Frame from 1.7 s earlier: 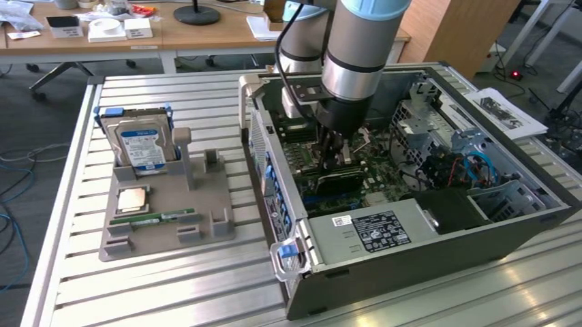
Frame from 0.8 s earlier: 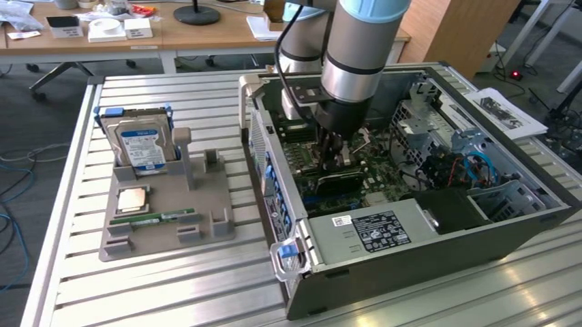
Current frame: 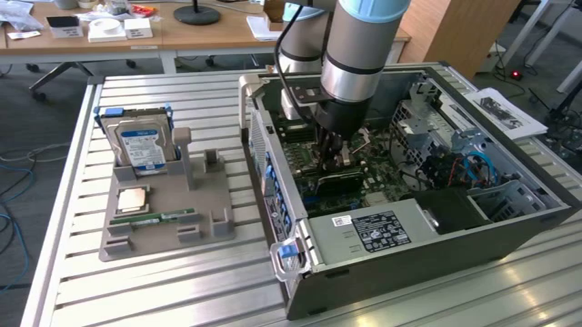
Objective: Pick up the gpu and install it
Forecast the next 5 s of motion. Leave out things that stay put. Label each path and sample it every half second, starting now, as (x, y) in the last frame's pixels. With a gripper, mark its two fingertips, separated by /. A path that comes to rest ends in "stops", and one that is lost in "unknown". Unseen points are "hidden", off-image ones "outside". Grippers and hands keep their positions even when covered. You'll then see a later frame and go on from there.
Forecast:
gripper: (323, 173)/(323, 173) (323, 173)/(323, 173) (323, 173)/(323, 173) (323, 173)/(323, 173) (323, 171)/(324, 171) (324, 170)/(324, 170) (324, 168)/(324, 168) (326, 163)/(326, 163) (326, 163)/(326, 163) (329, 162)/(329, 163) (336, 161)/(337, 161)

